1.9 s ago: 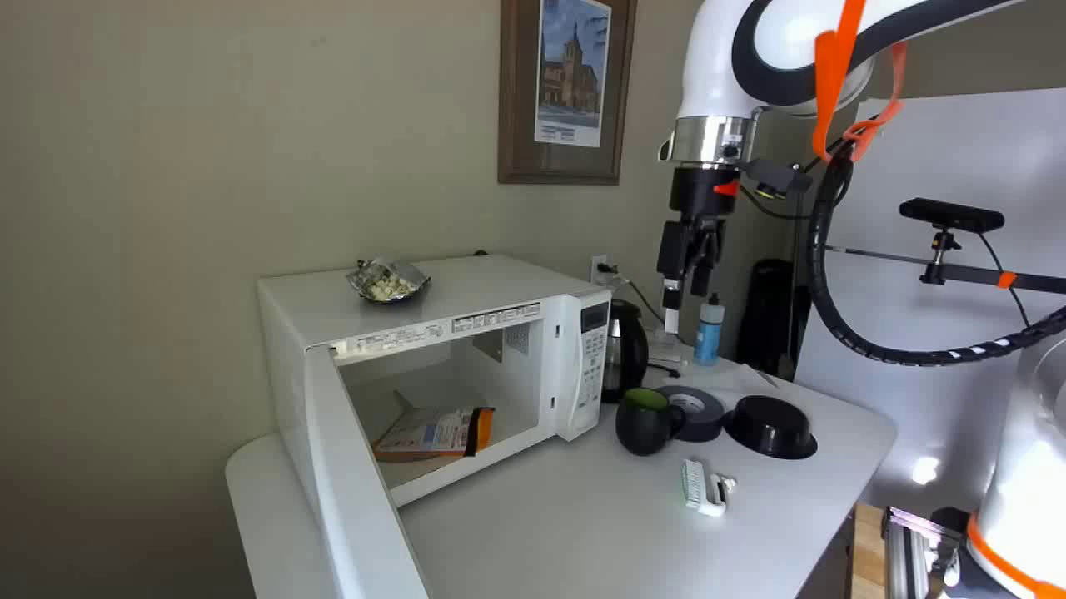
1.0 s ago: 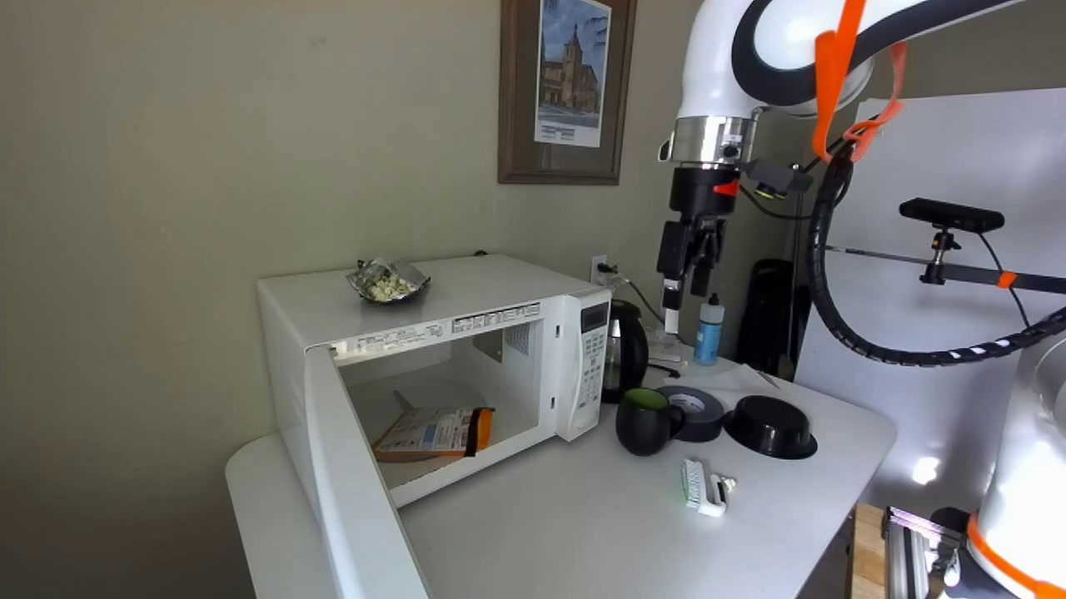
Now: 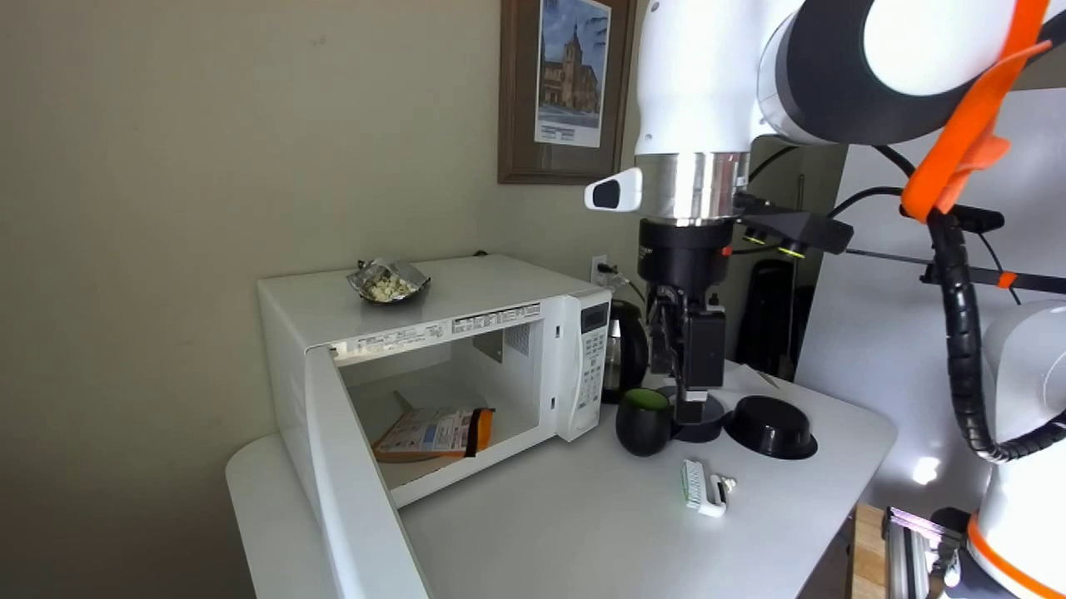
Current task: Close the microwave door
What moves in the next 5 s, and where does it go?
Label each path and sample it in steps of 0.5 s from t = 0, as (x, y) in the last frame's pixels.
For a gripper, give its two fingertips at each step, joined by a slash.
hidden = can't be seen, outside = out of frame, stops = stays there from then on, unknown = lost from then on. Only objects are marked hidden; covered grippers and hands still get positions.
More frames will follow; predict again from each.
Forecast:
white microwave door: (360, 504) (360, 504) (360, 504) (360, 504) (360, 504) (360, 504) (361, 505) (371, 513) (391, 516) (411, 518) (427, 521)
gripper: (660, 373)/(686, 419) (644, 389)/(681, 438) (611, 420)/(603, 486) (558, 454)/(484, 537) (543, 452)/(459, 529) (538, 534)/outside (482, 553)/outside (496, 562)/outside (538, 430)/(443, 493) (586, 329)/(500, 364) (598, 389)/(519, 436)

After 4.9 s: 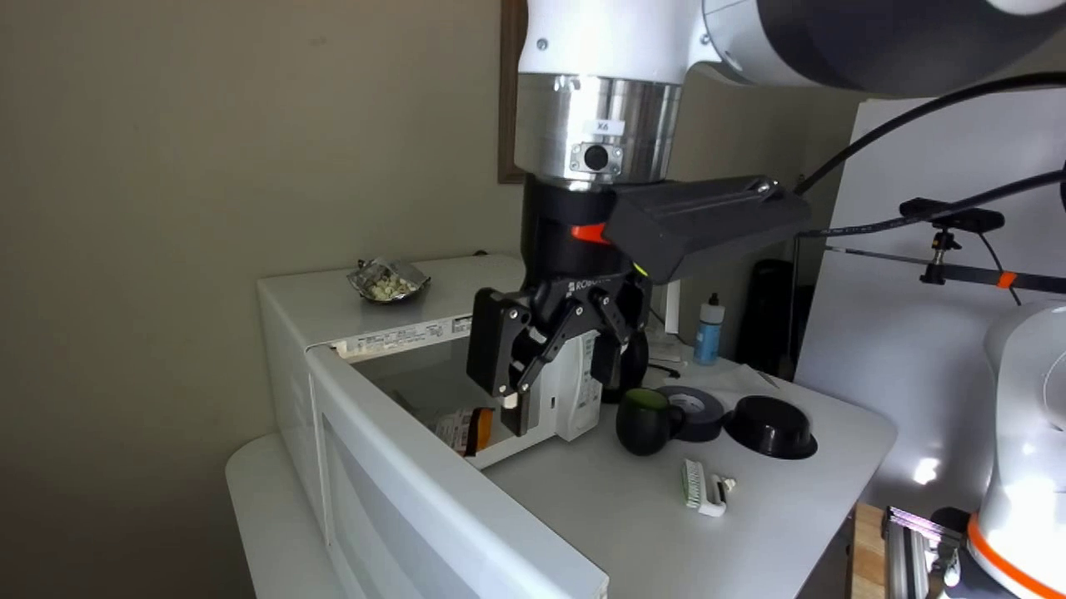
white microwave door: (428, 521) (423, 521) (417, 522) (414, 522) (421, 522) (428, 521) (454, 513) (491, 495) (499, 473) stops
gripper: (596, 376)/(515, 419) (606, 472)/(541, 558) (596, 479)/(537, 574) (579, 487)/(517, 595) (541, 531)/outside (558, 487)/(483, 577) (578, 436)/(504, 494) (613, 393)/(544, 433) (652, 340)/(586, 365) (666, 312)/(599, 328) (661, 377)/(581, 376)

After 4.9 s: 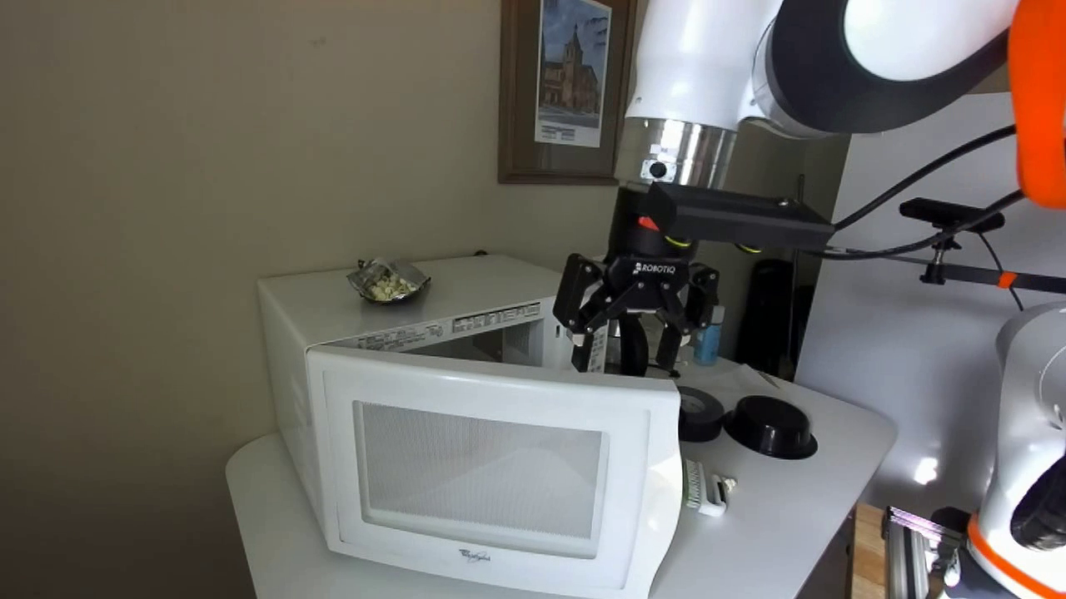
white microwave door: (498, 471) (500, 476) (492, 458) (481, 442) (468, 431) (462, 427) (461, 427) (458, 425) (448, 419) stops
gripper: (660, 368)/(582, 370) (659, 412)/(579, 406) (645, 394)/(573, 389) (635, 358)/(573, 353) (629, 353)/(573, 356) (624, 352)/(572, 363) (622, 348)/(571, 358) (607, 332)/(562, 343) (594, 326)/(552, 338) (579, 336)/(539, 351) (571, 332)/(533, 347)

